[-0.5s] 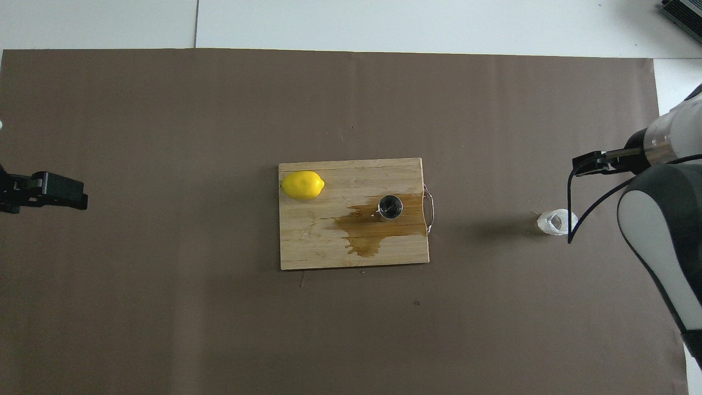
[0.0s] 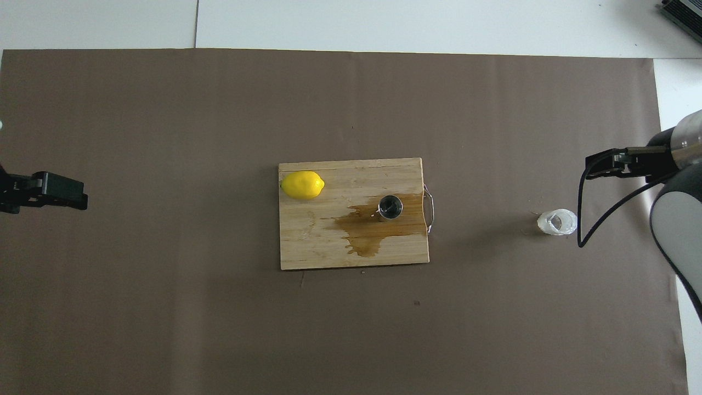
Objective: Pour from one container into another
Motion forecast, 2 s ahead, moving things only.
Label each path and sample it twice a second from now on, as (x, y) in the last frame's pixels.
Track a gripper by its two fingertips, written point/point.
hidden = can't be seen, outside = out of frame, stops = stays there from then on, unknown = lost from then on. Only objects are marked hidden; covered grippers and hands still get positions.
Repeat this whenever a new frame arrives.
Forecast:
robot's right gripper: (647, 175)/(590, 172) (652, 182)/(594, 179) (651, 188)/(593, 185) (662, 191)/(602, 187) (671, 190)/(609, 186)

